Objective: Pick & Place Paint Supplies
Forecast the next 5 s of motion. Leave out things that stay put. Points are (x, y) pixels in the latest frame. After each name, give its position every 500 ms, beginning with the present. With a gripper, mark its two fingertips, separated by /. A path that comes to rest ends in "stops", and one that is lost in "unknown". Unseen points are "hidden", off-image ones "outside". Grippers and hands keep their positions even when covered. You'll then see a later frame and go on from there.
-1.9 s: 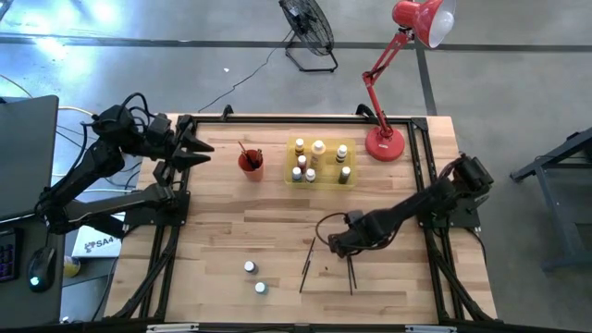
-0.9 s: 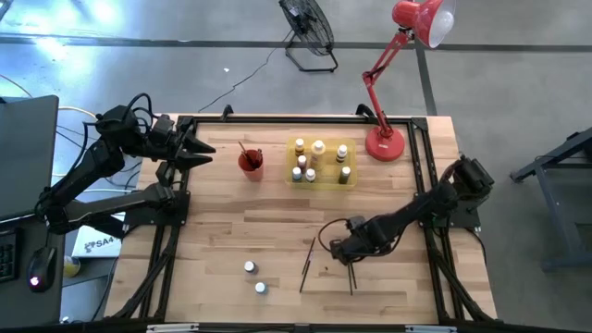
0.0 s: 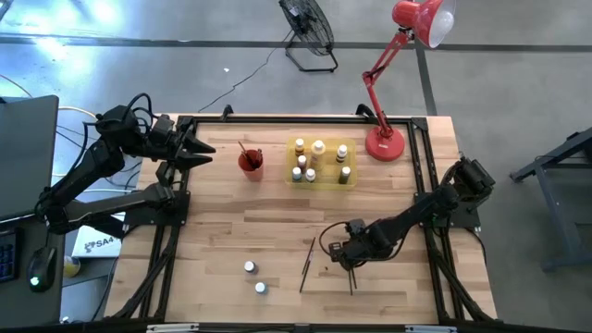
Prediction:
dark red paintbrush: (353, 266) (353, 266) (353, 266) (353, 266) (358, 267) (382, 270) (402, 272) (406, 274) (410, 276) stops
robot's right gripper: (347, 254)/(350, 254) (344, 259)/(344, 259) (341, 269)/(341, 269) (345, 271)/(345, 271) (350, 265)/(350, 265) (348, 264)/(348, 264) (348, 268)/(348, 268) (362, 260)/(362, 260) (357, 246)/(360, 246) (356, 242)/(361, 244) (355, 248)/(359, 249)

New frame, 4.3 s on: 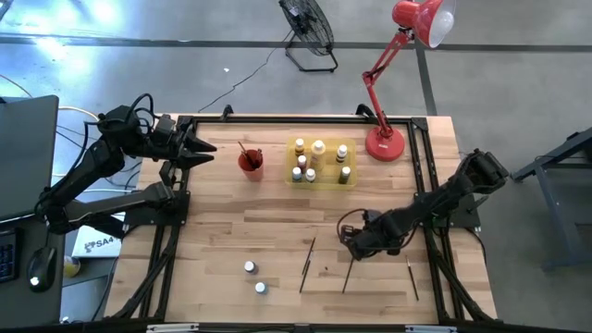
thin black paintbrush: (349, 271) (349, 271) (350, 271) (354, 272) (353, 267) (331, 244) (301, 211) (298, 198) (299, 194) stops
robot's left gripper: (217, 150)/(215, 157) (217, 150)/(215, 157) (217, 149)/(215, 157) (217, 149)/(215, 157) (217, 149)/(215, 157) (217, 149)/(215, 157) (227, 152)/(226, 158) (277, 184)/(273, 189) (295, 179)/(291, 189) (299, 173)/(297, 183) (306, 176)/(303, 185)
robot's right gripper: (356, 243)/(363, 245) (354, 247)/(358, 248) (356, 246)/(359, 247) (358, 245)/(358, 245) (356, 241)/(356, 241) (332, 220)/(332, 220) (300, 183)/(300, 183) (299, 175)/(299, 175) stops

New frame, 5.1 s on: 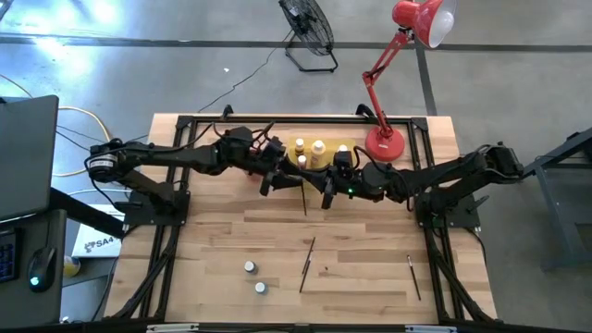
thin black paintbrush: (303, 194) (305, 195) (306, 194) (302, 192) (270, 165) (253, 154) (249, 158) stops
robot's left gripper: (306, 176)/(303, 185) (307, 177)/(305, 182) (306, 180)/(306, 180) (303, 181)/(303, 181) (266, 144)/(266, 144) (241, 138)/(241, 138) (240, 150)/(240, 150) (238, 148)/(242, 151) (234, 126)/(239, 133) (233, 134)/(234, 138) (234, 138)/(234, 140)
robot's right gripper: (300, 172)/(300, 172) (300, 172)/(300, 172) (300, 172)/(300, 172) (305, 167)/(307, 164) (316, 175)/(317, 171) (316, 174)/(317, 170) (316, 174)/(317, 170) (316, 175)/(317, 171) (315, 185)/(315, 181) (334, 229)/(334, 229) (392, 244)/(392, 244)

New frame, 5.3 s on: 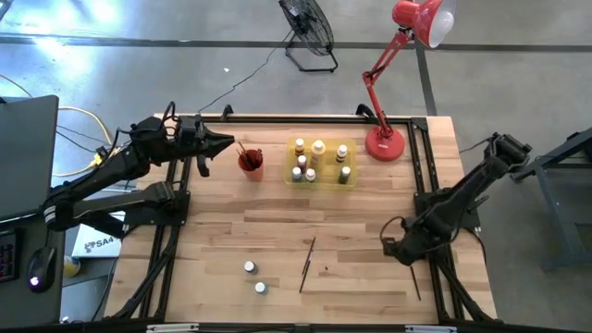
dark red paintbrush: (413, 277) (413, 277) (413, 277) (414, 277) (408, 277) (400, 277) (369, 267) (336, 234) (307, 199) (293, 197) (291, 198)
robot's left gripper: (234, 138)/(234, 140) (234, 138)/(235, 140) (234, 140)/(235, 141) (235, 140)/(235, 142) (235, 140)/(235, 142) (235, 140)/(235, 142) (234, 140)/(235, 142) (245, 159)/(244, 161) (262, 164)/(261, 169) (280, 179)/(278, 185) (297, 185)/(294, 191)
robot's right gripper: (407, 257)/(407, 257) (409, 254)/(409, 254) (405, 254)/(411, 255) (405, 259)/(409, 259) (404, 259)/(404, 260) (398, 259)/(398, 259) (369, 250)/(369, 250) (339, 214)/(339, 214) (311, 183)/(311, 183) (295, 181)/(295, 181) (294, 182)/(294, 182)

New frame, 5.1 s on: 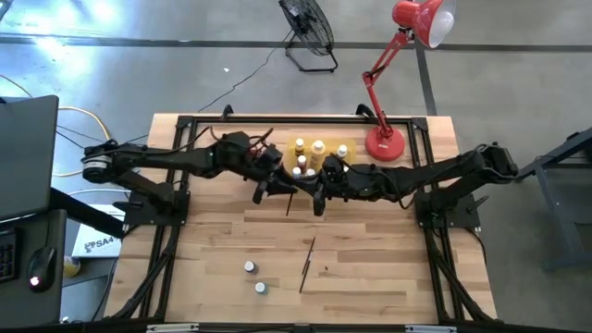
dark red paintbrush: (291, 198) (291, 198) (291, 198) (284, 186) (263, 164) (248, 155) stops
robot's left gripper: (300, 186)/(297, 192) (302, 190)/(300, 195) (301, 192)/(301, 192) (298, 185)/(298, 185) (270, 148)/(270, 148) (250, 136)/(250, 137) (248, 146)/(248, 146) (251, 151)/(252, 152) (251, 136)/(254, 141) (247, 145)/(248, 148) (247, 147)/(248, 149)
robot's right gripper: (294, 182)/(294, 182) (294, 182)/(294, 181) (294, 182)/(294, 182) (302, 187)/(302, 182) (316, 196)/(316, 191) (317, 192)/(318, 188) (317, 190)/(318, 186) (317, 188)/(319, 184) (317, 188)/(318, 184) (320, 201)/(321, 201) (305, 234)/(305, 234)

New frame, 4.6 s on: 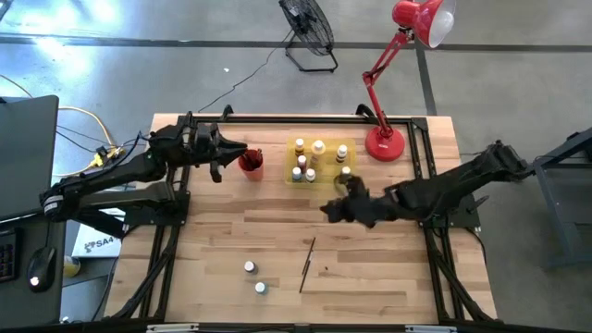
thin dark paintbrush: (308, 256) (308, 256) (308, 256) (308, 256) (308, 256) (308, 256) (308, 256) (307, 256) (309, 256) (302, 242) (289, 216)
robot's left gripper: (247, 146)/(248, 149) (247, 147)/(248, 149) (248, 150)/(248, 152) (248, 161)/(248, 164) (248, 161)/(248, 164) (248, 161)/(248, 164) (248, 161)/(248, 164) (248, 160)/(248, 163) (248, 161)/(248, 164) (248, 161)/(248, 164) (248, 168)/(247, 170)
robot's right gripper: (321, 207)/(322, 207) (298, 237)/(298, 237) (290, 223)/(290, 223) (308, 211)/(308, 211) (315, 238)/(315, 238) (313, 228)/(317, 230) (316, 234)/(319, 234) (316, 233)/(320, 234) (316, 236)/(316, 236) (308, 220)/(308, 220) (292, 194)/(292, 194)

